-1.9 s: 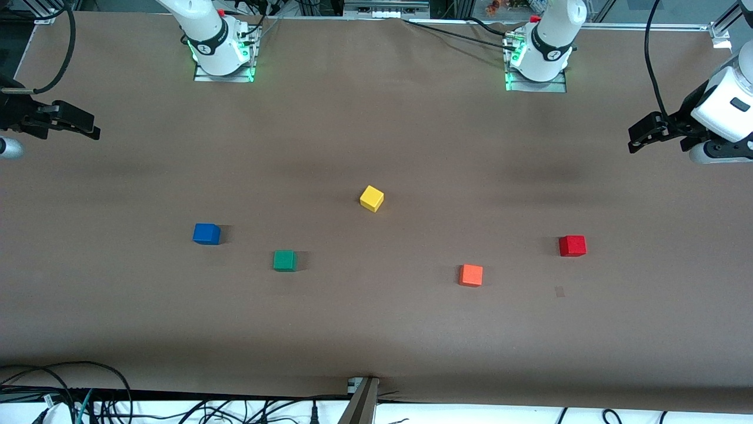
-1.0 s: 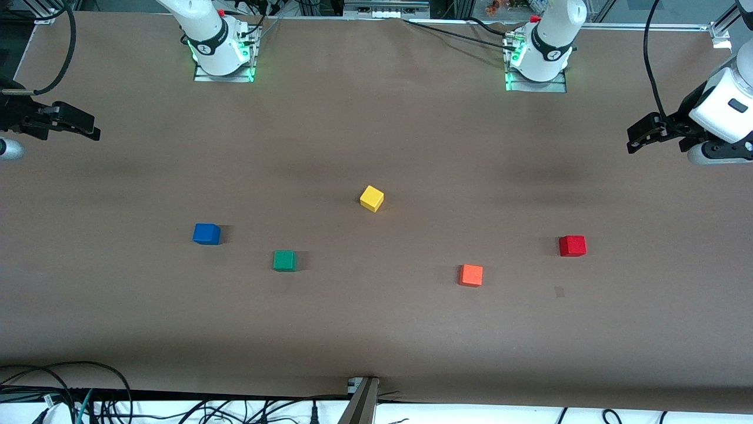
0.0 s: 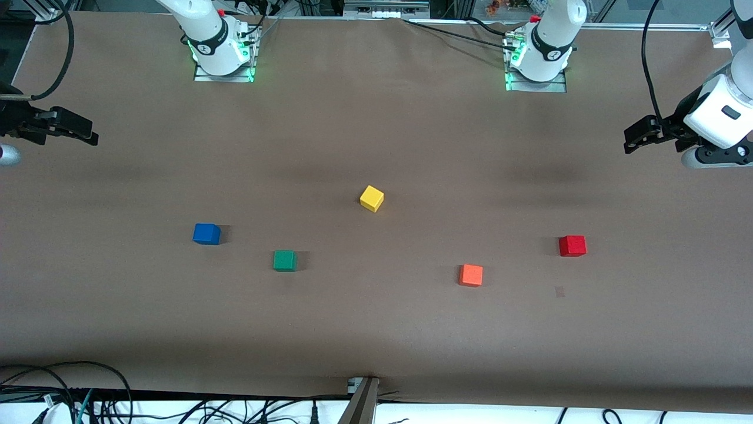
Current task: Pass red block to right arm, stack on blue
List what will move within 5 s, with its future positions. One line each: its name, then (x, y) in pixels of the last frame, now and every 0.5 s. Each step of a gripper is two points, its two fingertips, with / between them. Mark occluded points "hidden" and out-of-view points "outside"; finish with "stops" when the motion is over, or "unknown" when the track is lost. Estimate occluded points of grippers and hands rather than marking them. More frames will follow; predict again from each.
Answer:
robot's left gripper: (627, 148)/(674, 147) (627, 149)/(674, 147) (629, 150)/(677, 148) (627, 150)/(675, 148) (615, 160)/(663, 161) (620, 166)/(667, 169) (682, 138)/(737, 141) (698, 162)/(748, 174) (725, 193)/outside (697, 216)/(718, 245) (653, 225)/(662, 257)

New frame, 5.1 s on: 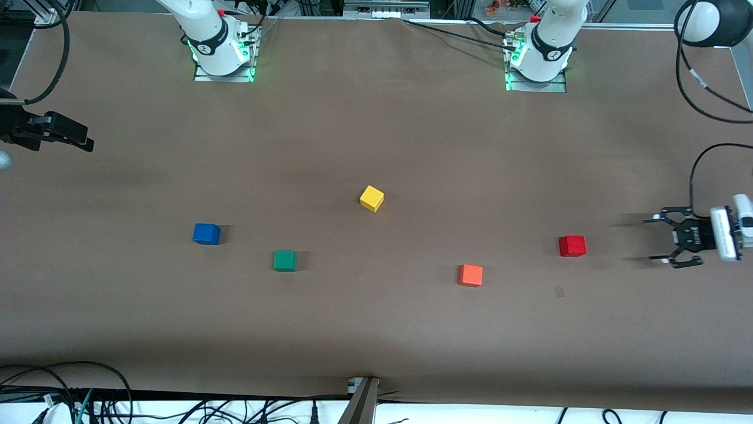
red block: (573, 246) (573, 246) (573, 246) (573, 246) (573, 246) (573, 246) (570, 244) (535, 239) (480, 236) (425, 233) (361, 222)
robot's left gripper: (642, 224)/(649, 257) (594, 224)/(595, 256) (585, 224)/(585, 255) (586, 229)/(588, 260) (581, 230)/(582, 260) (574, 235)/(575, 258) (570, 238)/(571, 255) (553, 230)/(551, 248) (529, 219)/(523, 239) (442, 226)/(435, 248) (361, 210)/(356, 232)
robot's right gripper: (41, 146)/(90, 147) (43, 148)/(91, 149) (42, 149)/(90, 150) (41, 151)/(90, 152) (42, 152)/(91, 153) (42, 153)/(91, 154) (41, 156)/(89, 157) (48, 160)/(97, 161) (96, 174)/(136, 171) (169, 191)/(194, 187) (221, 231)/(232, 233)

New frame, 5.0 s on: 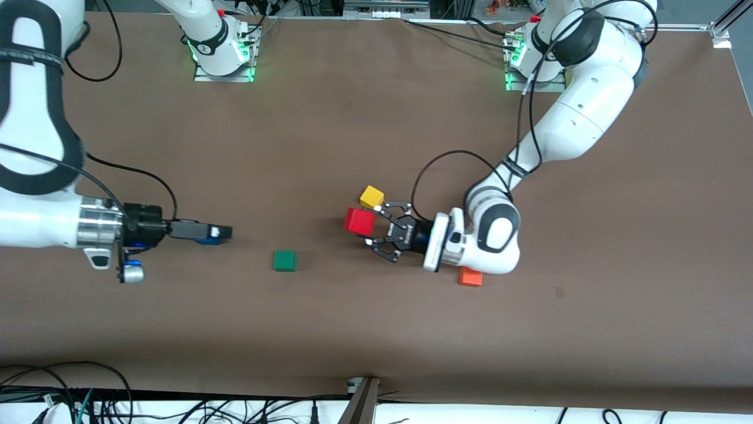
red block: (360, 221) (322, 218) (321, 221) (322, 222) (325, 225) (322, 228) (317, 230) (246, 240) (199, 237) (194, 232) (193, 225)
robot's left gripper: (360, 210)/(355, 232) (322, 206)/(319, 229) (322, 209)/(319, 234) (322, 210)/(319, 234) (325, 213)/(322, 238) (325, 214)/(323, 238) (335, 210)/(332, 252) (363, 224)/(360, 267) (470, 208)/(460, 251) (577, 187)/(579, 229) (657, 180)/(684, 221)
robot's right gripper: (222, 231)/(233, 234) (275, 245)/(285, 252) (288, 237)/(300, 245) (303, 224)/(317, 231) (311, 219)/(325, 226) (321, 218)/(330, 222) (314, 222)/(323, 227) (241, 235)/(259, 236) (184, 232)/(205, 233) (184, 227)/(203, 228) (184, 221)/(203, 222)

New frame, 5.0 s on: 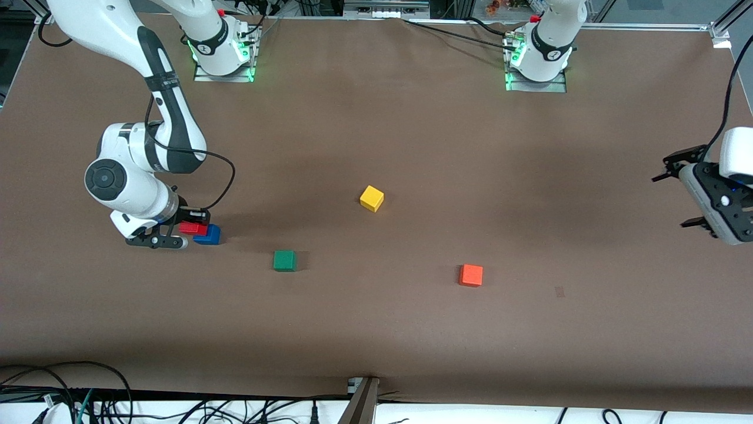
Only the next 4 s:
robot's left gripper: (658, 180)/(685, 221) (678, 171)/(724, 202) (657, 155)/(709, 177) (639, 150)/(689, 173) (616, 124)/(667, 136) (619, 124)/(668, 131) (619, 127)/(669, 133) stops
robot's right gripper: (184, 221)/(203, 222) (185, 222)/(205, 224) (186, 225)/(205, 226) (187, 225)/(206, 227) (183, 226)/(209, 228) (165, 226)/(200, 229) (125, 200)/(167, 202) (91, 181)/(135, 183) (67, 145)/(114, 145)

